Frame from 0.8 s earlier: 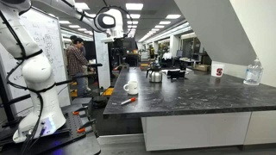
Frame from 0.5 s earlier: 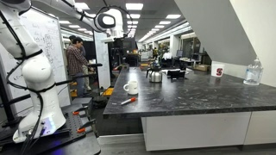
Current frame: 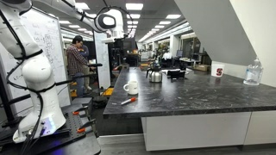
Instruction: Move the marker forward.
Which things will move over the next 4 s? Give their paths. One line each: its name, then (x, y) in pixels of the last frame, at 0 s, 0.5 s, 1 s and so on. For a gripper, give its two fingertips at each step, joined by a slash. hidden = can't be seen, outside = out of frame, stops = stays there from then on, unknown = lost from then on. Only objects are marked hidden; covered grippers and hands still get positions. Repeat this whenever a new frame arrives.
white marker with orange cap: (129, 101) (129, 101) (129, 101) (129, 101) (129, 101) (131, 99) (136, 96) (142, 96) (144, 96)
gripper: (124, 63)/(117, 62) (129, 73)/(120, 71) (135, 89)/(126, 87) (136, 99)/(128, 97) (133, 103)/(129, 102) (132, 100)/(130, 99) (138, 94)/(136, 94) (144, 95)/(142, 95) (150, 93)/(144, 92)

